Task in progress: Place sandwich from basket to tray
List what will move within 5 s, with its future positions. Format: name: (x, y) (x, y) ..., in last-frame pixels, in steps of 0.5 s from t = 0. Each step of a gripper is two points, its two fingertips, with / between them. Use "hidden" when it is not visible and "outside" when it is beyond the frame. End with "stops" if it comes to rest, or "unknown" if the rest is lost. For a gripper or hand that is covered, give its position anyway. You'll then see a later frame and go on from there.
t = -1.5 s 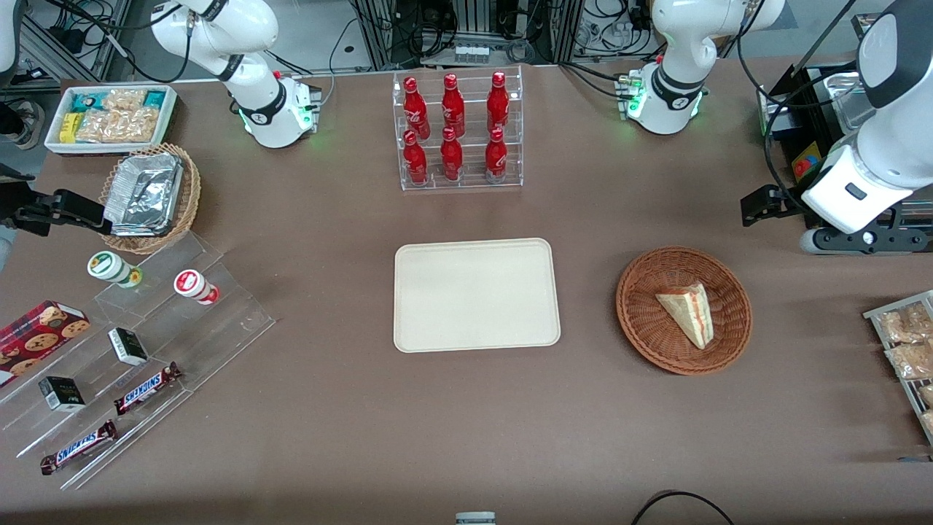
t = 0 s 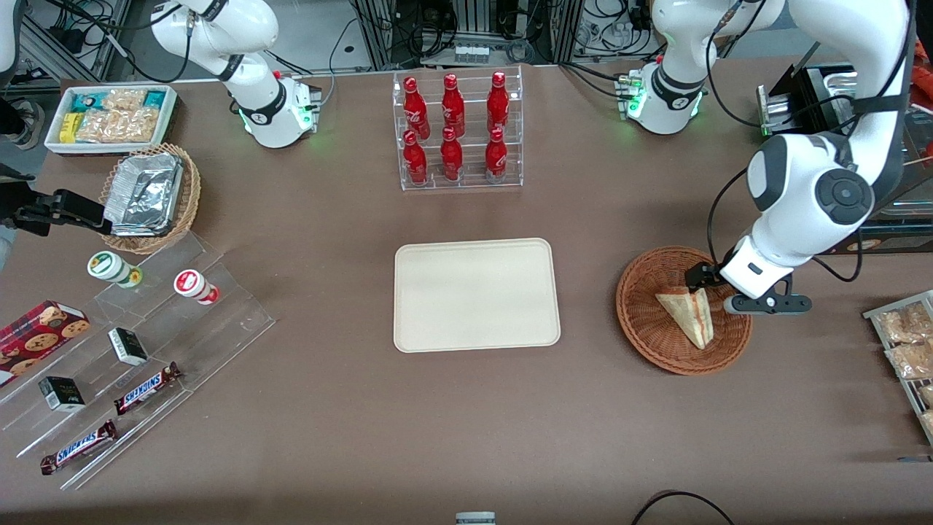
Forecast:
triangular sandwich: (690, 312) (690, 312) (690, 312) (690, 312) (690, 312) (690, 312) (687, 312) (617, 305) (549, 298) (495, 293) (474, 293)
gripper: (692, 290)/(736, 290) (689, 298)/(725, 282) (686, 306)/(713, 280) (680, 309)/(706, 284) (675, 309)/(701, 284) (682, 304)/(692, 295) (683, 300)/(688, 296) (614, 283)/(620, 280) (544, 272)/(551, 270) (489, 266)/(495, 264) (464, 268)/(470, 265)

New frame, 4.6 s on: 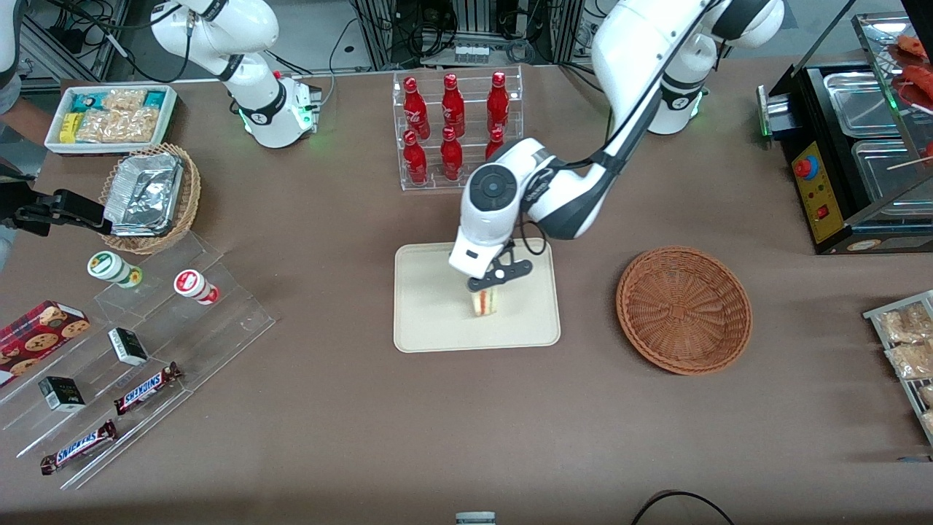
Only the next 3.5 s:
gripper: (477, 265)/(483, 263) (467, 269)/(474, 267) (476, 279)/(482, 277) (475, 284)/(483, 281) (459, 294)/(494, 280) (503, 298)/(548, 284) (587, 293)/(636, 281) (671, 276)/(723, 269)

